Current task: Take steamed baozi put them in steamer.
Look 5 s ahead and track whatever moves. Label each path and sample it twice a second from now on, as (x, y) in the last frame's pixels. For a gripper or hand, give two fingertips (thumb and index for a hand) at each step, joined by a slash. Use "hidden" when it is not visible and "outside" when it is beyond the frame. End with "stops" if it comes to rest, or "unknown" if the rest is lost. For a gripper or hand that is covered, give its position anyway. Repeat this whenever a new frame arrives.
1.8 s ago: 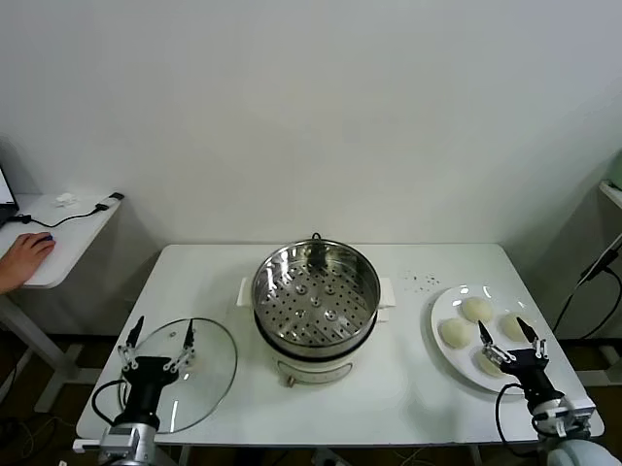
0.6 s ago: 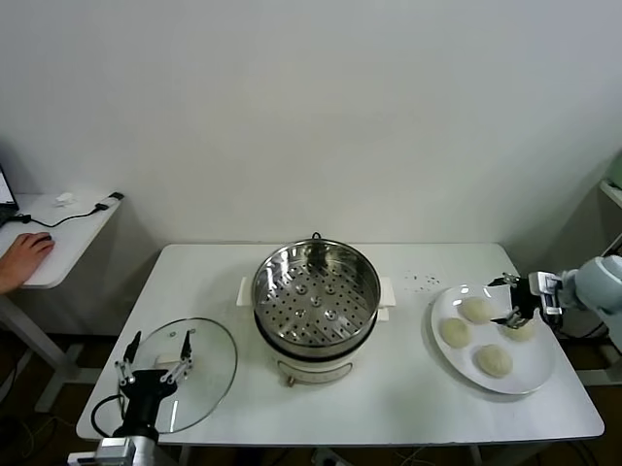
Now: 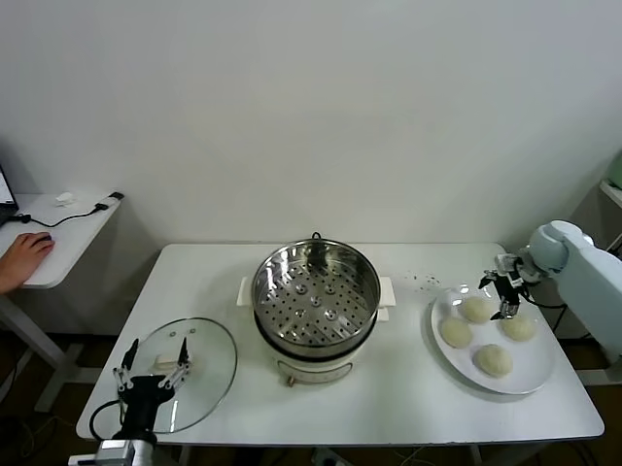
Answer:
white baozi: (476, 310) (476, 310) (471, 295) (466, 281) (439, 241) (357, 222) (322, 256) (318, 267) (319, 271) stops
robot's left gripper: (134, 341)/(181, 339) (133, 345)/(180, 343) (132, 346)/(179, 345) (130, 352)/(177, 350) (132, 357)/(179, 355) (136, 356)/(183, 356) (132, 361)/(180, 360) (132, 364)/(179, 363) (132, 365)/(179, 363) (136, 363)/(184, 362) (137, 362)/(185, 361)
robot's right gripper: (481, 290)/(491, 321) (479, 295)/(489, 324) (479, 299)/(486, 321) (472, 279)/(481, 300) (408, 206)/(427, 223) (324, 221)/(349, 228) (307, 261)/(332, 263) (307, 272)/(335, 274) (309, 253)/(345, 258) (371, 220)/(396, 250) (443, 271)/(450, 305)

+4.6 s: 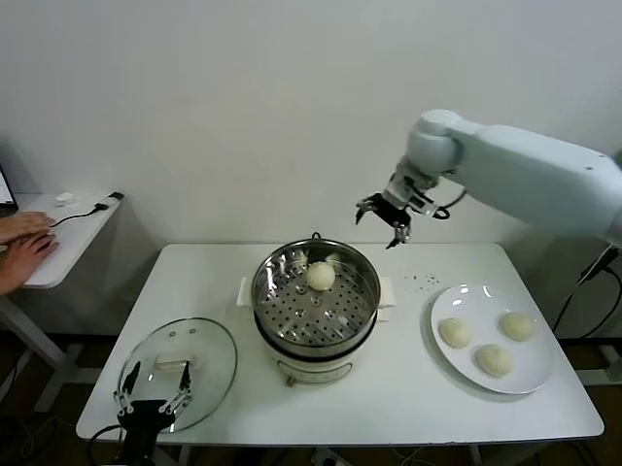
white baozi: (455, 332) (455, 332) (455, 332) (454, 332) (452, 331) (453, 329) (410, 314) (356, 296) (301, 277) (289, 283) (288, 295)
robot's left gripper: (138, 362)/(185, 362) (137, 362)/(185, 361) (141, 363)/(188, 362) (140, 365)/(187, 364) (138, 365)/(185, 365) (137, 366)/(184, 366) (143, 365)/(190, 366) (149, 367)/(196, 369) stops
robot's right gripper: (391, 221)/(410, 254) (451, 283)/(458, 316) (463, 311)/(469, 343) (458, 314)/(461, 345) (456, 322)/(459, 345) (459, 317)/(462, 338) (426, 243)/(427, 264) (336, 228)/(336, 248) (297, 269)/(298, 290) (292, 294)/(293, 317) (298, 277)/(301, 309)

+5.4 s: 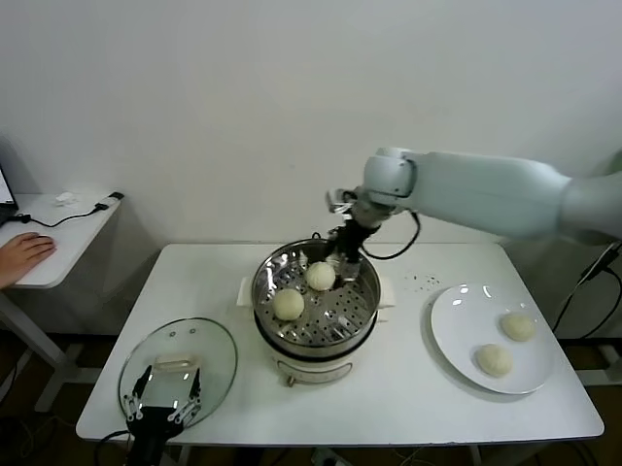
white baozi: (494, 360) (494, 360) (494, 360) (493, 360) (492, 360) (489, 348) (458, 300) (380, 265) (336, 301) (319, 326) (317, 329)
human hand on the right: outside outside outside outside (30, 340)/(44, 351) (58, 242)/(73, 249) (71, 247)/(85, 254) stops
robot's left gripper: (149, 367)/(196, 369) (143, 366)/(191, 367) (141, 367)/(188, 368) (140, 372)/(187, 373) (142, 371)/(189, 373) (141, 373)/(188, 375) (141, 375)/(188, 377) (142, 377)/(190, 379) stops
robot's right gripper: (354, 250)/(362, 283) (453, 284)/(464, 320) (497, 332)/(508, 369) (496, 340)/(507, 376) (492, 348)/(499, 372) (492, 339)/(500, 362) (440, 264)/(459, 283) (353, 251)/(379, 258) (316, 306)/(342, 306) (304, 331)/(331, 329) (303, 316)/(343, 314)

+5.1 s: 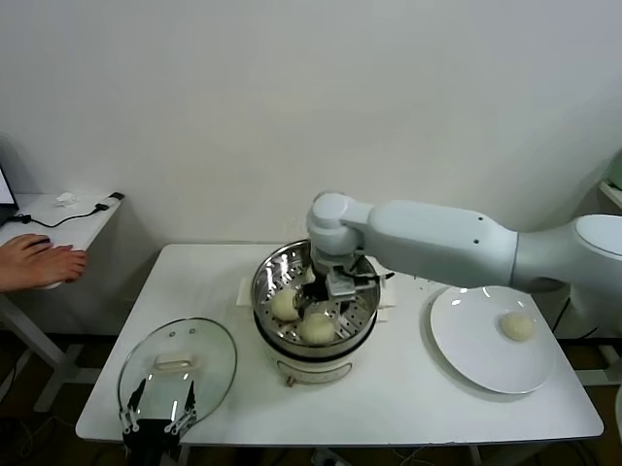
white baozi: (517, 326) (517, 326) (517, 326) (517, 326) (517, 326) (516, 326) (517, 321) (488, 286) (417, 243) (355, 255) (342, 279)
robot's left gripper: (143, 380)/(190, 381) (146, 374)/(193, 376) (146, 371)/(194, 373) (146, 375)/(193, 377) (148, 376)/(195, 379) (148, 377)/(195, 380) (149, 378)/(195, 381) (154, 378)/(200, 381) (175, 371)/(221, 377) (180, 368)/(225, 375) (174, 368)/(219, 374)
robot's right gripper: (306, 306)/(345, 305) (359, 241)/(390, 265) (473, 263)/(485, 298) (523, 299)/(532, 332) (525, 310)/(533, 342) (518, 313)/(525, 340) (520, 312)/(525, 333) (490, 275)/(494, 296) (405, 226)/(409, 246) (353, 251)/(357, 273) (349, 277)/(351, 299)

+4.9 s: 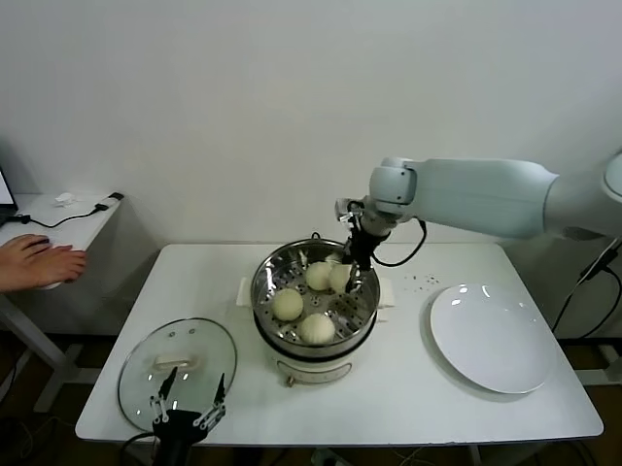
white baozi: (342, 278) (343, 287) (345, 296) stops
robot's left gripper: (175, 368)/(220, 374) (172, 368)/(217, 373) (172, 366)/(217, 372) (165, 364)/(211, 369) (158, 355)/(205, 362) (141, 344)/(188, 356) (144, 341)/(167, 367) (157, 349)/(169, 374) (167, 343)/(176, 365) (166, 329)/(173, 347) (167, 331)/(170, 337)
robot's right gripper: (348, 272)/(351, 293) (348, 284)/(351, 309) (347, 270)/(351, 301) (352, 230)/(351, 264) (376, 207)/(358, 239) (413, 213)/(384, 236) (462, 251)/(429, 263) (484, 274)/(449, 283) (495, 286)/(459, 295) (497, 293)/(461, 302) (496, 295)/(460, 304)

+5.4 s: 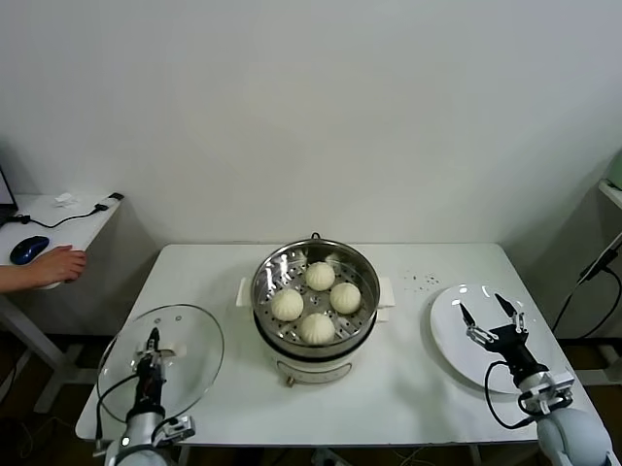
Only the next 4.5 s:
glass lid with white handle: (160, 364) (136, 332) (187, 296) (262, 275) (307, 281) (313, 288) (315, 294) stops
robot's left gripper: (154, 329)/(155, 331) (126, 295)/(128, 298) (177, 255)/(178, 258) (256, 233)/(257, 236) (301, 238)/(302, 241) (305, 245)/(305, 248) (309, 250)/(309, 253) (310, 254)/(310, 257) (310, 254)/(310, 257) (312, 253)/(313, 264)
robot's right gripper: (498, 294)/(462, 303) (499, 293)/(464, 302) (498, 291)/(463, 301) (509, 295)/(474, 303) (517, 298)/(481, 306) (518, 298)/(482, 306) (519, 298)/(483, 306) stops

